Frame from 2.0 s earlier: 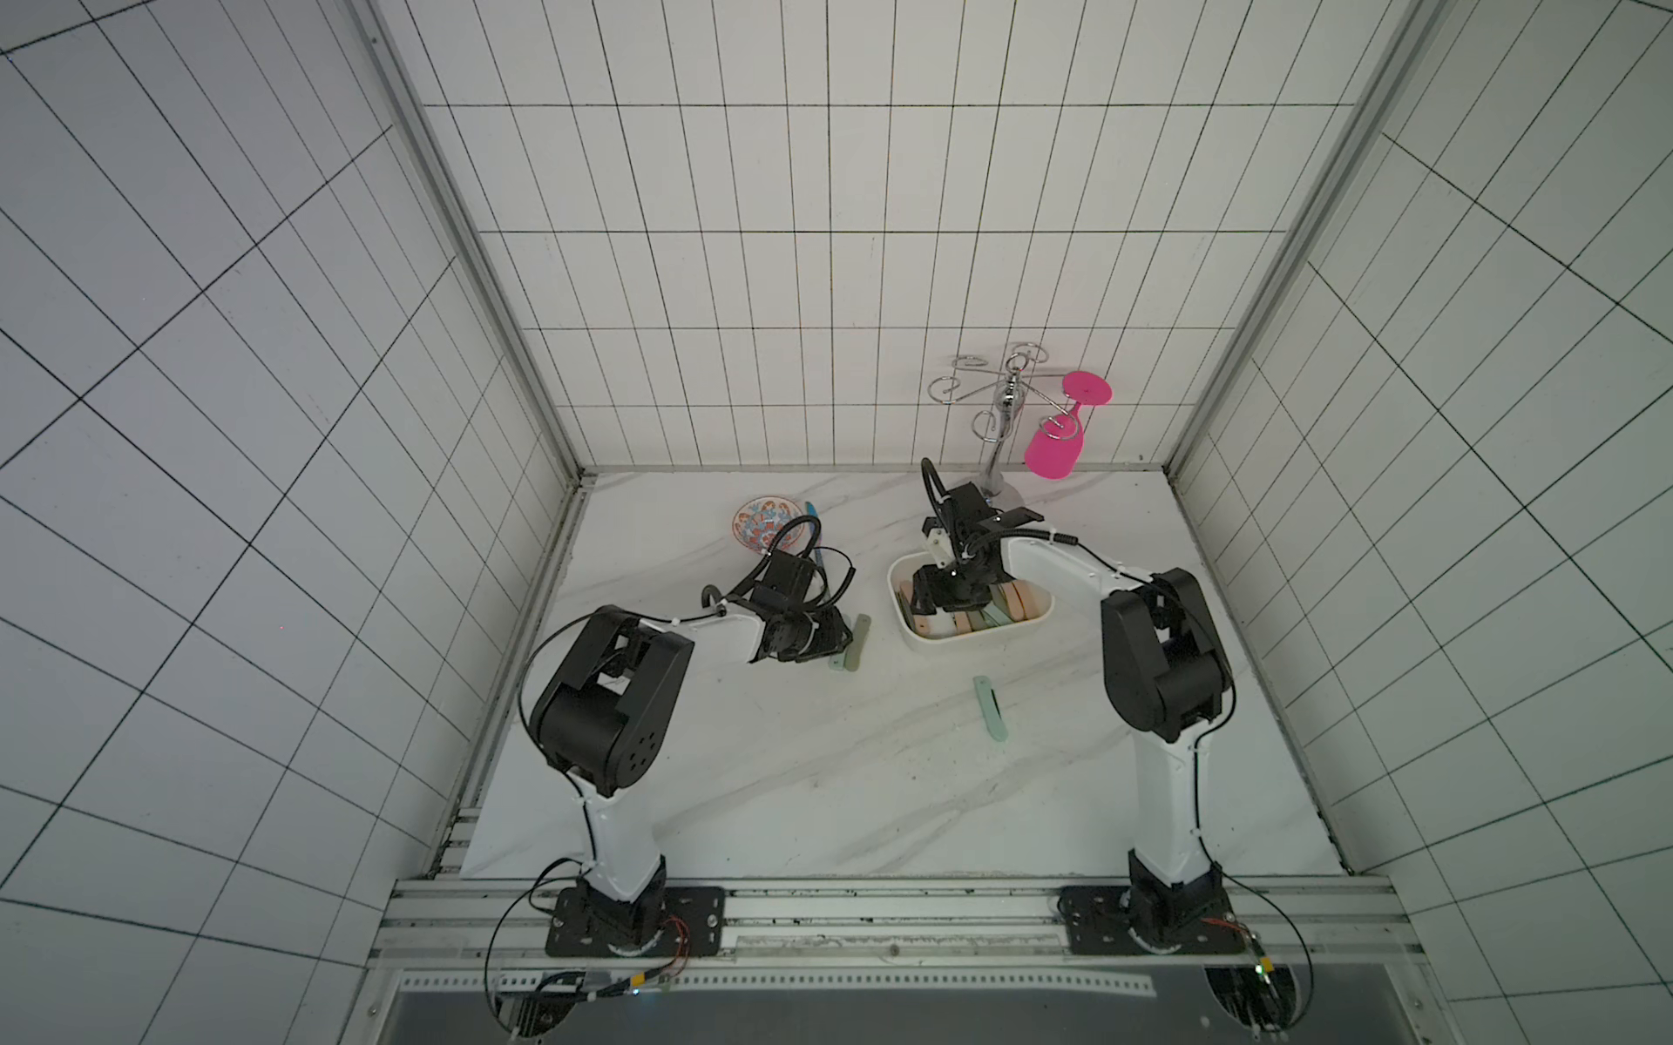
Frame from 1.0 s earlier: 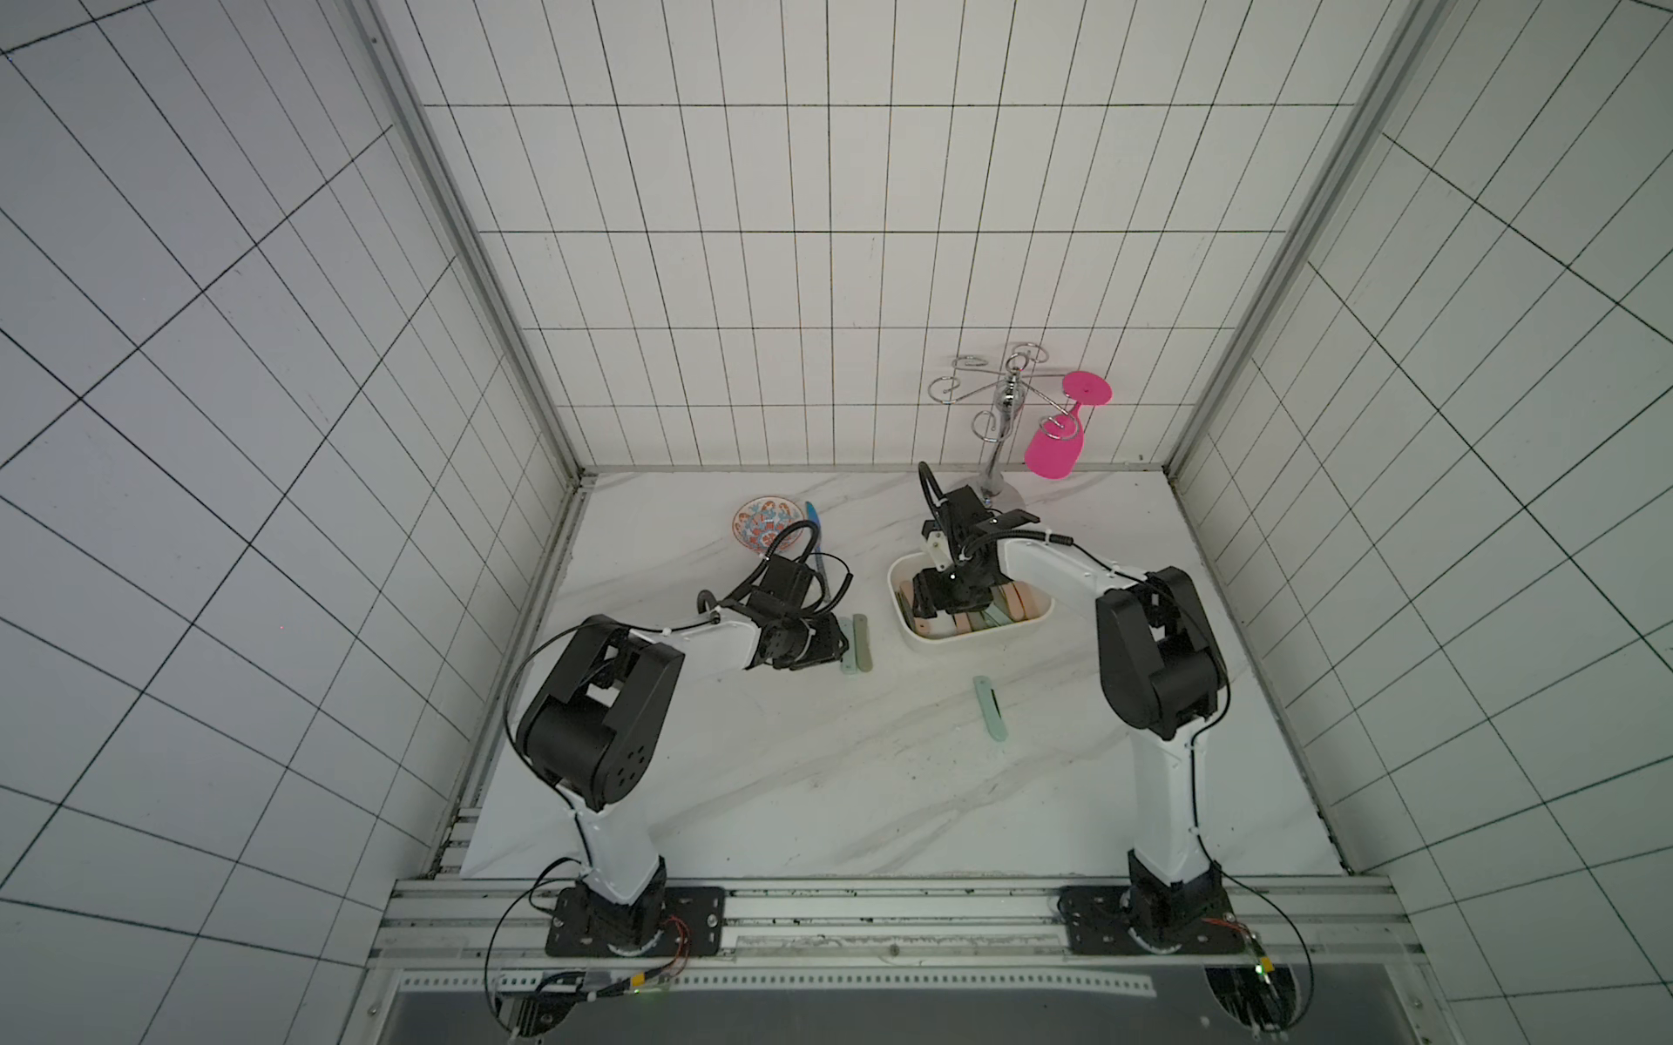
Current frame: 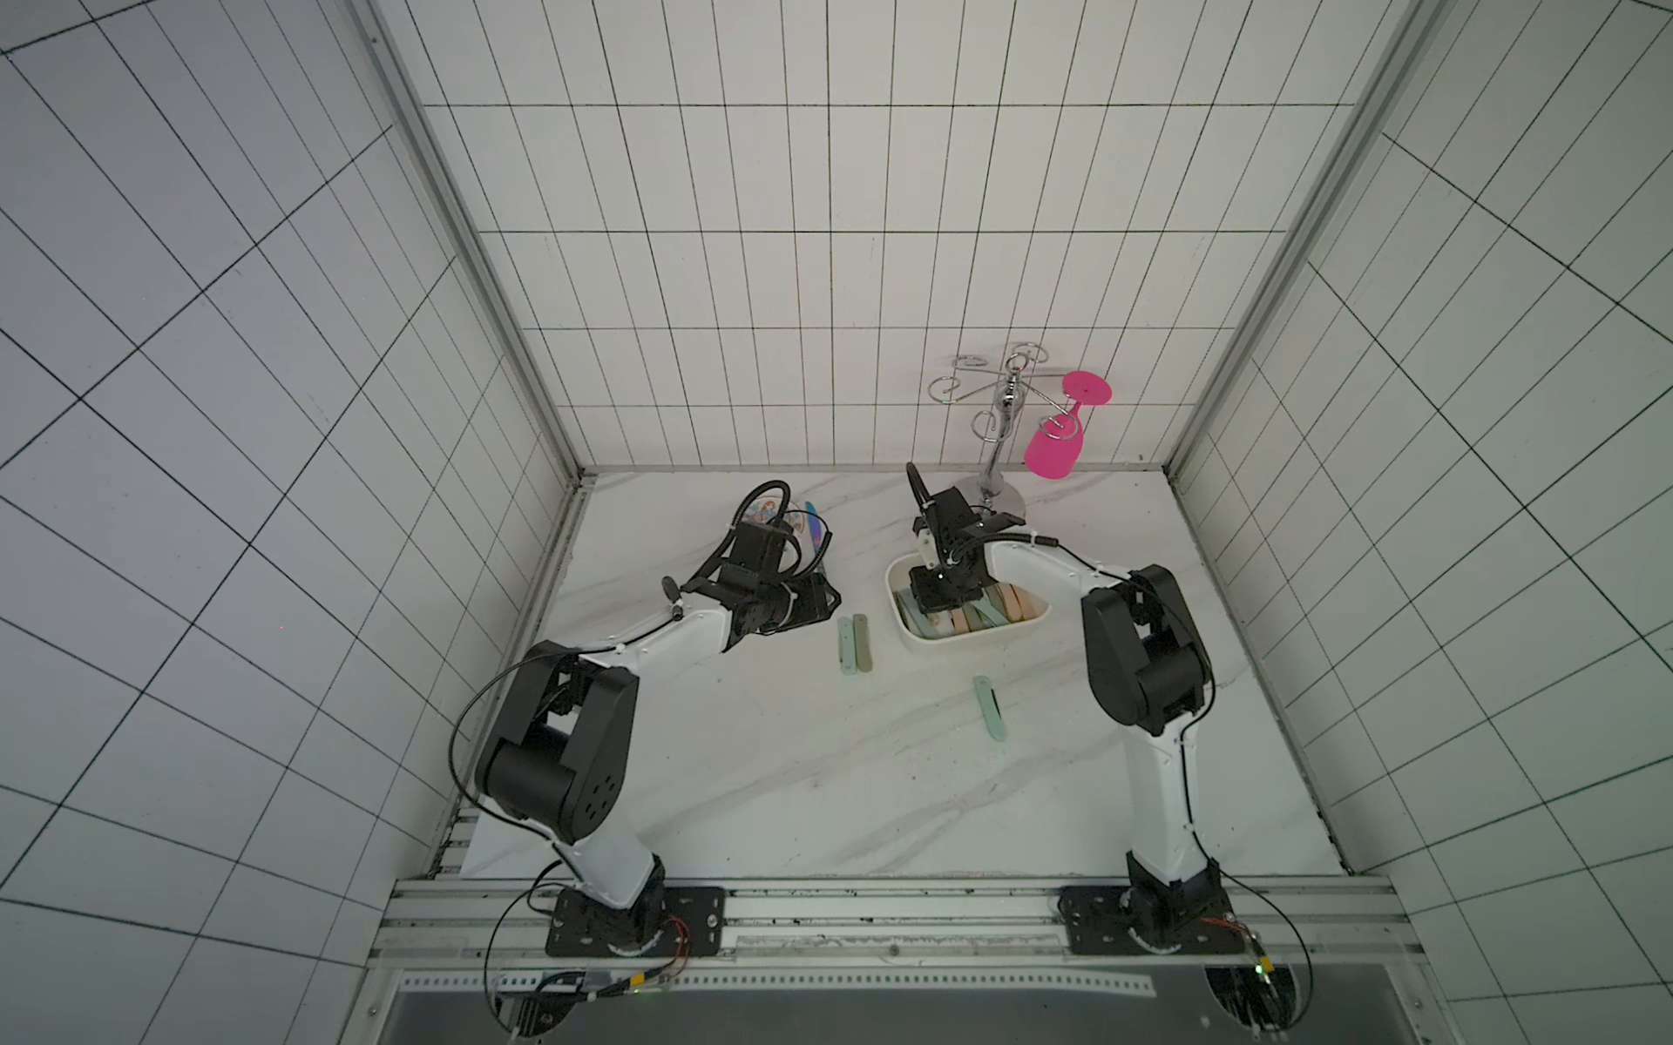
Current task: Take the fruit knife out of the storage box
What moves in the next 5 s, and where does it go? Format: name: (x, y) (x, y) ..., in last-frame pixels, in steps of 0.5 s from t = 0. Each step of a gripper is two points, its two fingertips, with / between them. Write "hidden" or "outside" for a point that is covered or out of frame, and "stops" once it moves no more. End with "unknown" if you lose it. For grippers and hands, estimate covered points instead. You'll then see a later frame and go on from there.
peach fruit knife: (931, 606) (930, 590) (909, 608) (896, 611) (887, 611) (857, 613) (830, 630) (821, 645) stops
left gripper: (834, 614)/(842, 596) (851, 596)/(862, 580) (885, 578)/(895, 565) (890, 575)/(902, 562) (887, 576)/(899, 565) (859, 584)/(868, 573) (832, 608)/(840, 598) (823, 627)/(832, 617) (823, 630)/(834, 617) stops

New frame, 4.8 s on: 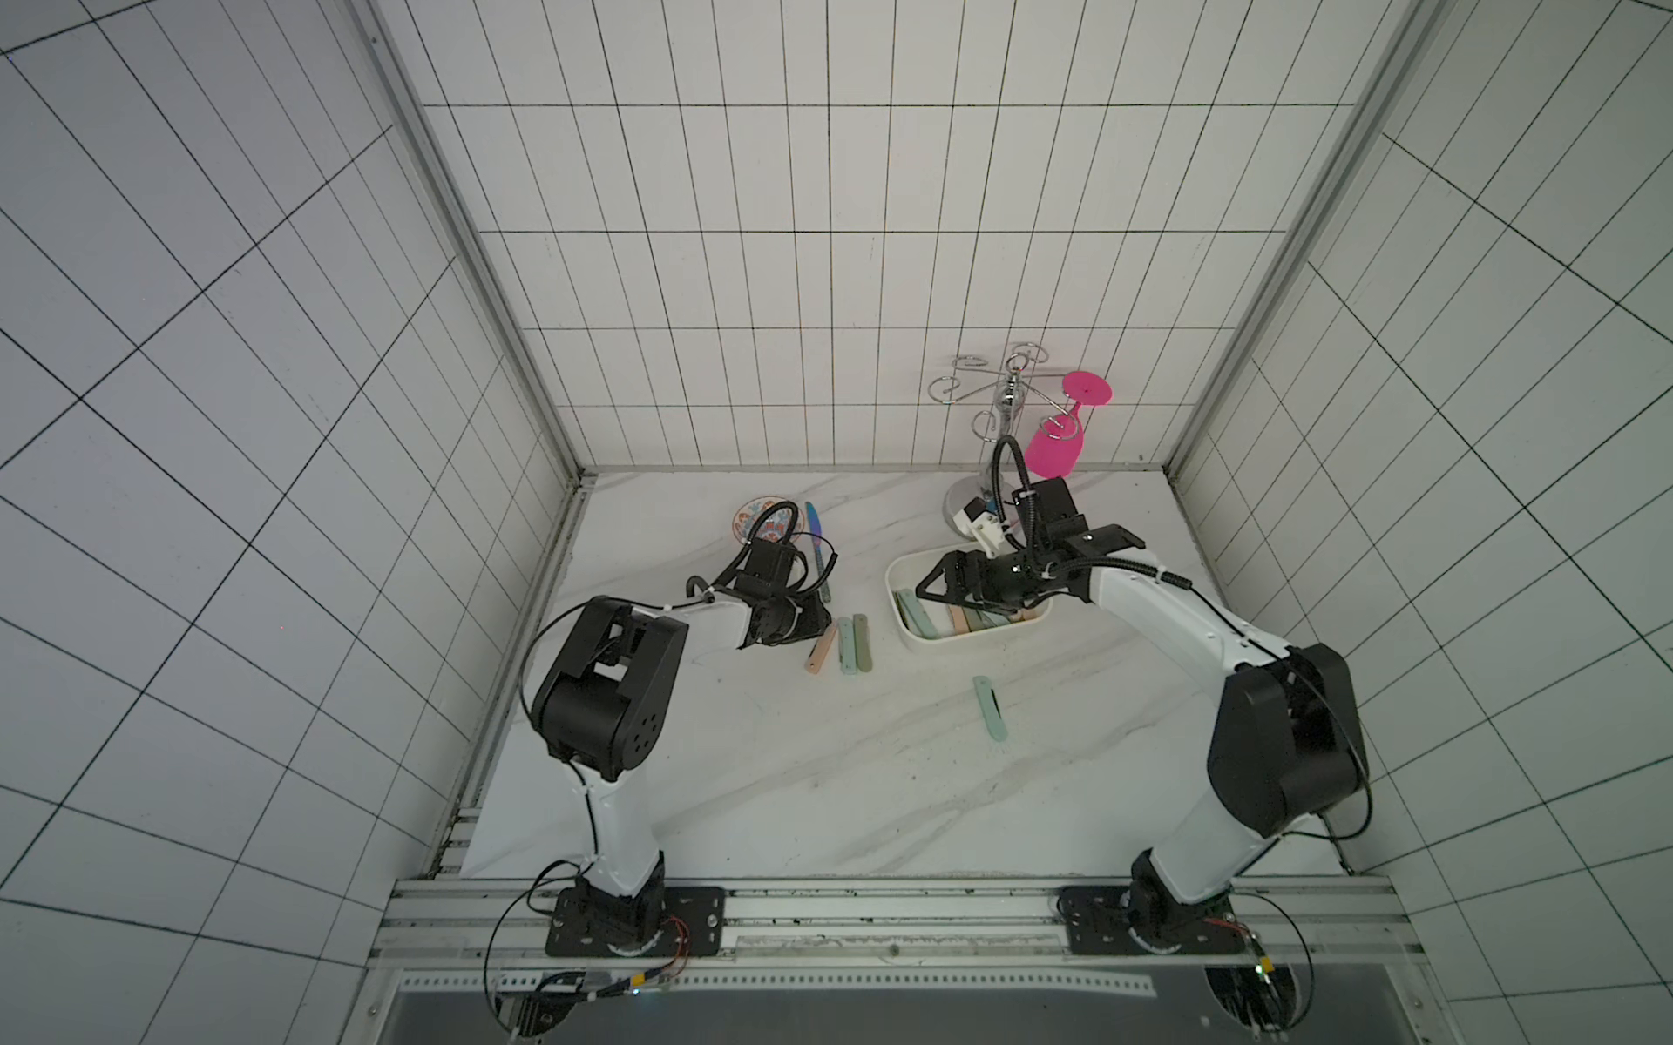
mint green fruit knife: (917, 614) (917, 614) (917, 614) (918, 614) (922, 612) (927, 610) (932, 608) (933, 604) (933, 601) hidden (963, 708)
right gripper: (925, 601)/(915, 588) (933, 609)/(925, 596) (923, 611)/(917, 596) (920, 619)/(915, 601) (916, 623)/(909, 601) (919, 620)/(910, 599) (923, 616)/(913, 598) (924, 611)/(916, 596) (931, 598)/(923, 585) (946, 623)/(937, 609) (957, 720)/(946, 703)

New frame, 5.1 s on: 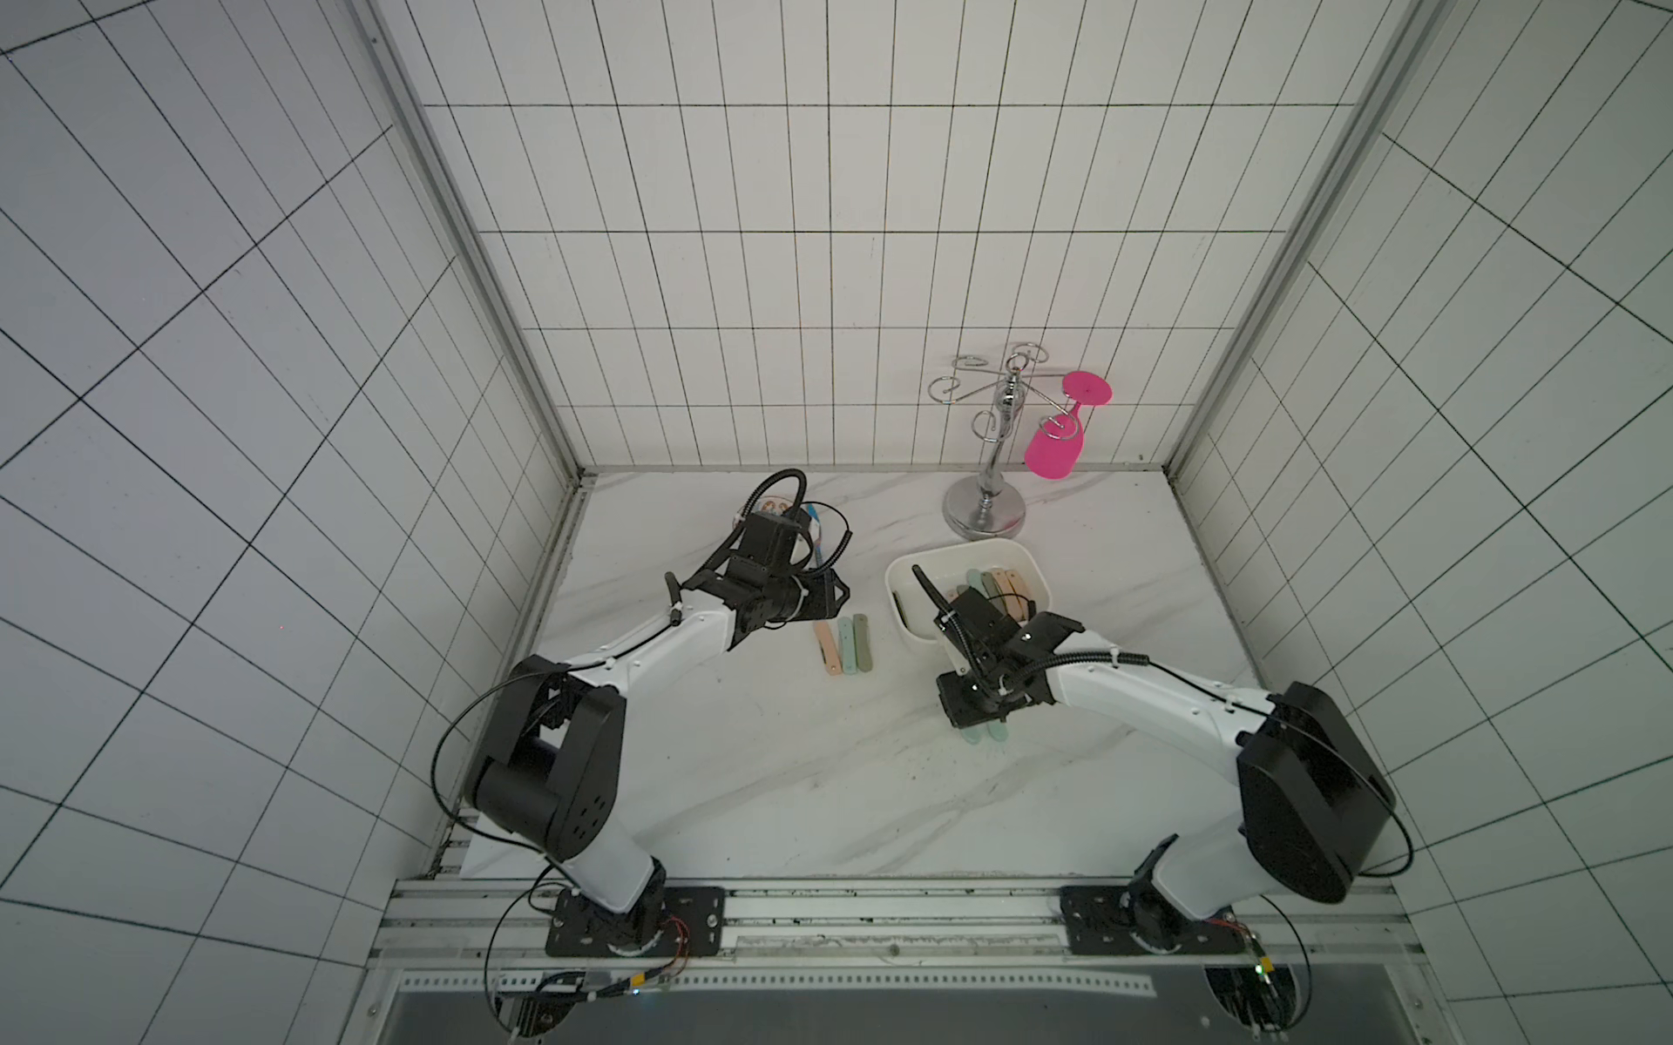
left gripper: (836, 614)/(850, 593) (836, 616)/(850, 596) (836, 615)/(850, 594) (836, 614)/(850, 593) (840, 606)/(853, 584) (848, 577)/(863, 554) (850, 564)/(865, 541) (847, 569)/(861, 545) stops
right gripper: (957, 726)/(946, 708) (951, 721)/(944, 705) (951, 723)/(942, 705) (951, 724)/(941, 701) (953, 700)/(943, 674) (954, 625)/(948, 599) (958, 589)/(954, 564) (964, 596)/(958, 572) (970, 603)/(963, 579) (976, 611)/(968, 589) (972, 614)/(964, 593)

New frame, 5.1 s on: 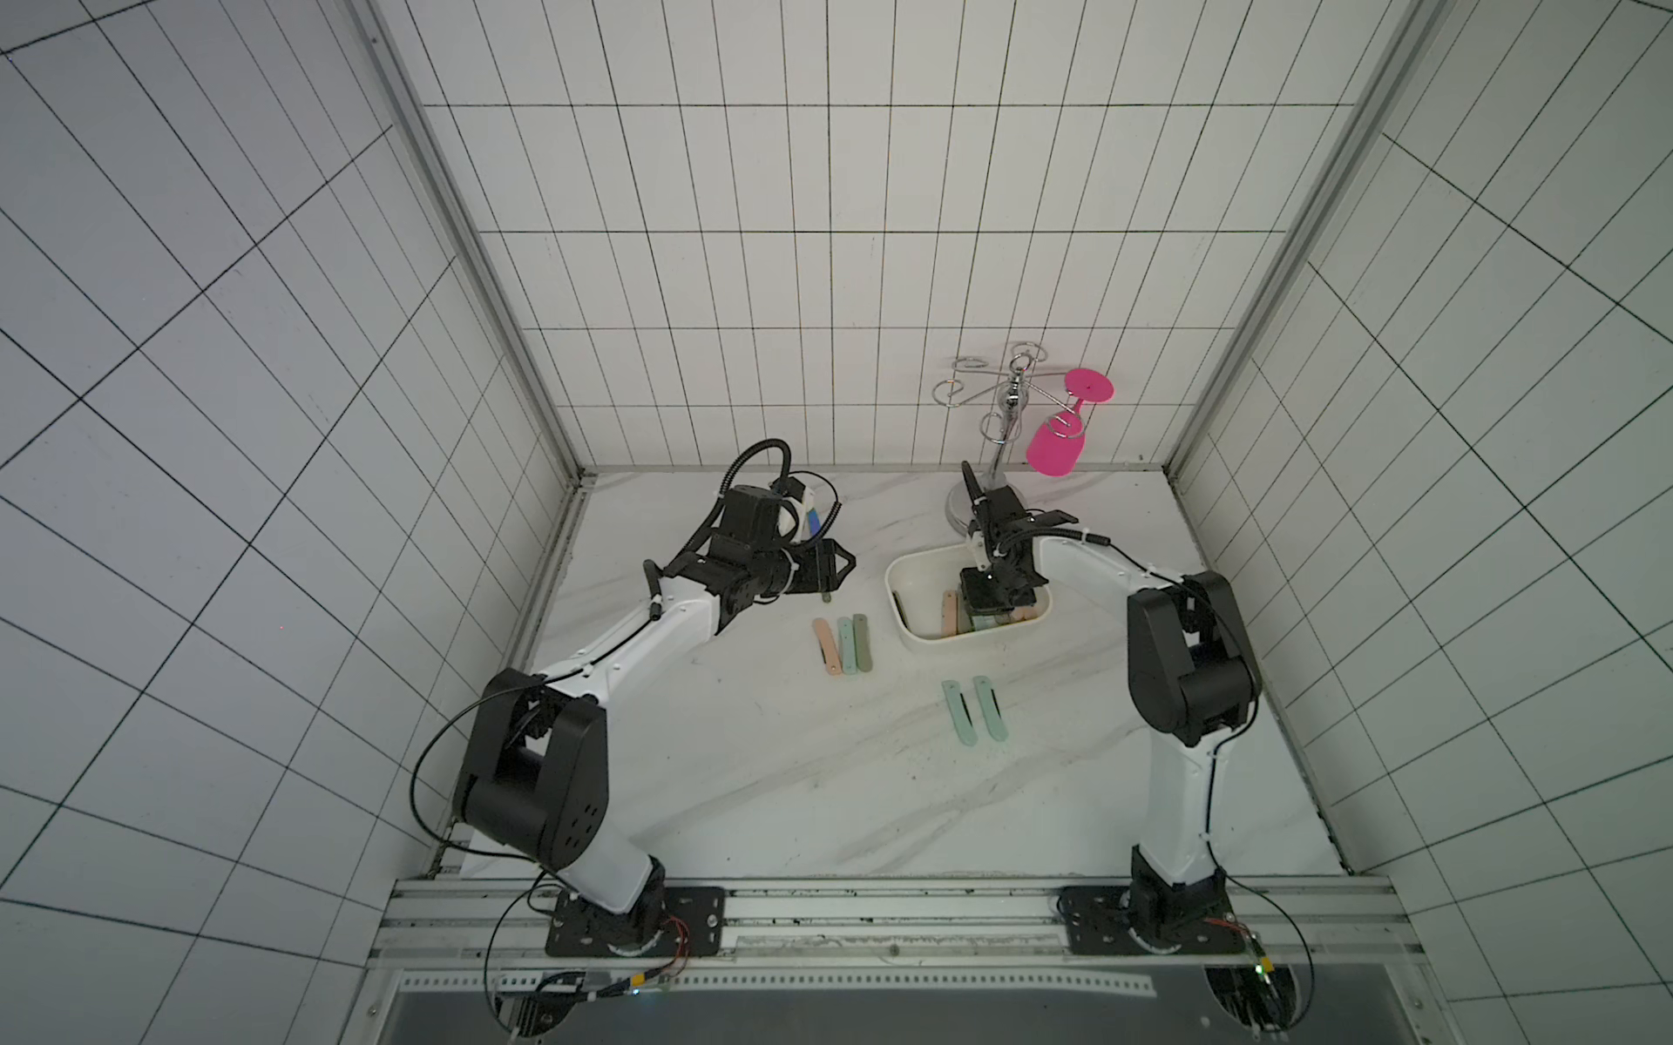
mint green fruit knife: (980, 606) (980, 606) (980, 606) (980, 606) (980, 606) (980, 606) (978, 604) (966, 596) (954, 590) (946, 625) (939, 713)
right gripper: (970, 614)/(962, 593) (966, 610)/(958, 589) (962, 608)/(954, 587) (959, 606)/(951, 585) (957, 609)/(949, 590) (957, 614)/(949, 596) (954, 607)/(946, 593) (948, 593)/(940, 580) (941, 583)/(933, 570) (938, 622)/(930, 608) (931, 712)/(923, 697)

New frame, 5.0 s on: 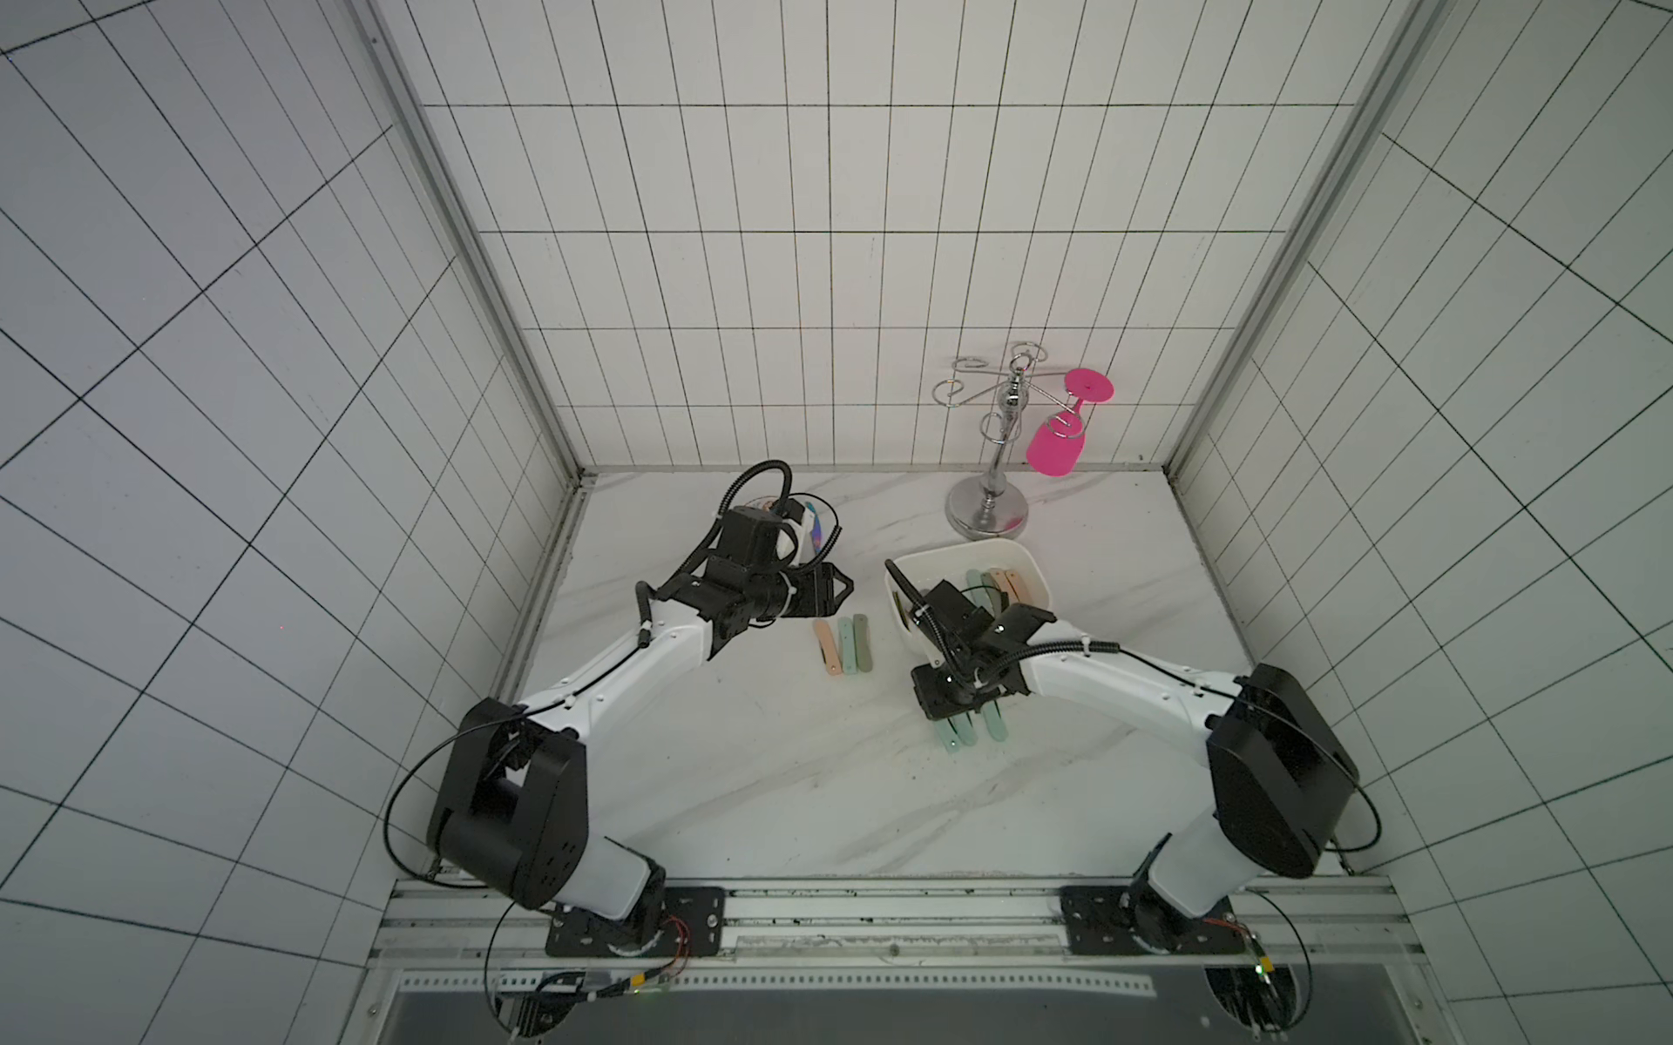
olive green fruit knife: hidden hidden (941, 611) (941, 611) (941, 611) (941, 611) (941, 611) (941, 611) (941, 610) (934, 593) (907, 604)
left gripper: (839, 606)/(855, 585) (842, 611)/(857, 590) (842, 611)/(857, 590) (839, 606)/(855, 584) (836, 600)/(852, 577) (832, 595)/(848, 571) (826, 592)/(841, 568) (822, 590)/(839, 567) (824, 590)/(841, 567) (845, 590)/(861, 569) (863, 583)/(882, 562)
right gripper: (931, 718)/(923, 703) (920, 721)/(912, 705) (917, 724)/(907, 703) (931, 684)/(921, 661) (944, 645)/(934, 619) (950, 616)/(940, 588) (936, 614)/(925, 590) (932, 614)/(924, 594) (933, 612)/(925, 596) (926, 594)/(918, 580) (896, 601)/(888, 588)

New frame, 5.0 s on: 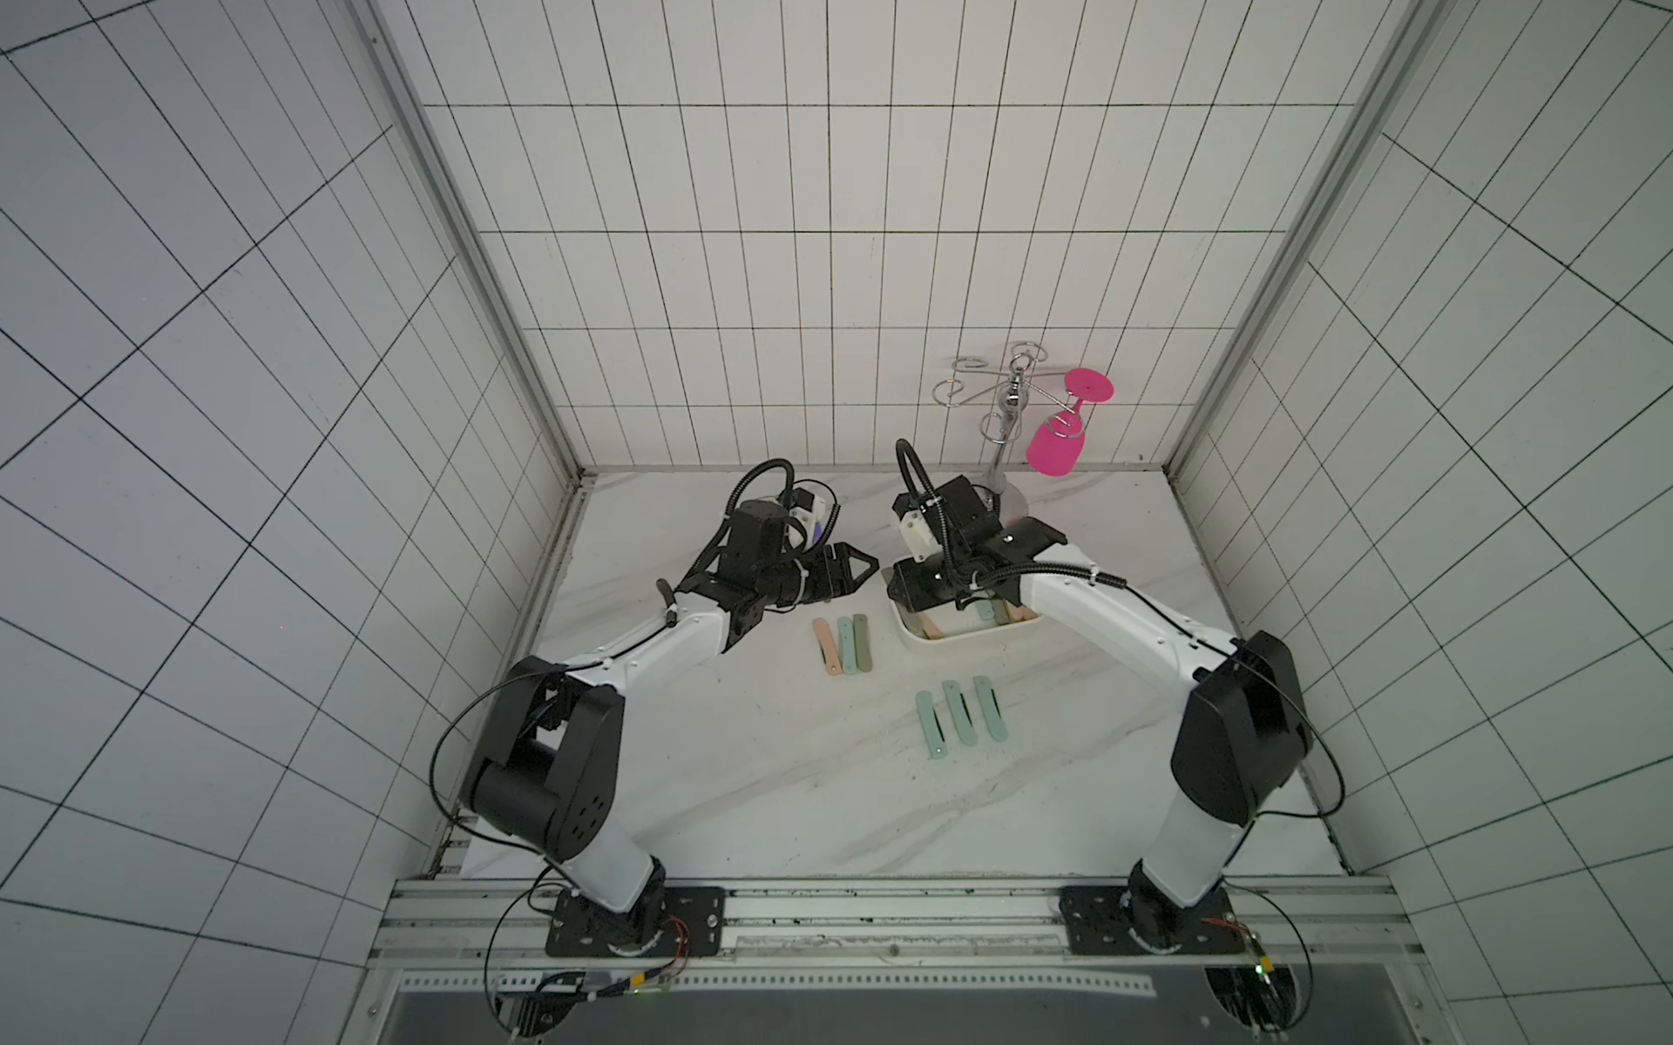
olive green fruit knife: (907, 603) (899, 614) (899, 614) (881, 622) (853, 629) (825, 636) (797, 643) stops
left gripper: (863, 583)/(881, 562) (876, 588)/(891, 567) (873, 593)/(889, 575) (868, 596)/(878, 583) (844, 604)/(854, 593) (819, 613)/(830, 603) (795, 622)/(805, 614) (791, 627)/(804, 617) (787, 632)/(803, 619) (774, 643)/(787, 627) (776, 656)/(789, 640)

